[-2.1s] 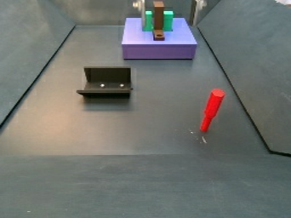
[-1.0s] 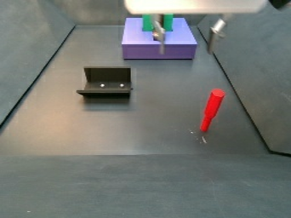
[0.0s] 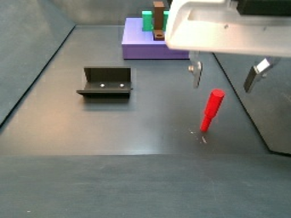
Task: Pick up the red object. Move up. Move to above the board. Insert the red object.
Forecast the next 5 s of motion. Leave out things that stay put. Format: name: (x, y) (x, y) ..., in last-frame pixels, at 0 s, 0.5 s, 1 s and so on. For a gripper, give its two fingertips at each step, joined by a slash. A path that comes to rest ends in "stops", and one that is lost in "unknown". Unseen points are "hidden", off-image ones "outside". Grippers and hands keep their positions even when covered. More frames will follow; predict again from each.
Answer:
red peg: (212, 110) (216, 110) (219, 111) (222, 112) (222, 111) (223, 107) (226, 97) (241, 64) (242, 13) hidden hidden
gripper: (195, 84)/(243, 89) (197, 98)/(244, 103) (197, 105)/(243, 109) (211, 107)/(231, 108) (214, 109)/(235, 111) (209, 105)/(229, 106) (209, 102)/(229, 103) (224, 58)/(250, 60) outside outside outside

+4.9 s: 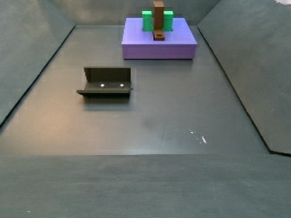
red peg: hidden hidden hidden hidden (161, 1) (162, 6) (156, 15) (158, 16) (159, 17) (160, 19) (160, 22)
gripper: outside outside outside outside outside outside (150, 8)/(162, 9) (152, 10)/(164, 11) (153, 10)/(165, 11) stops

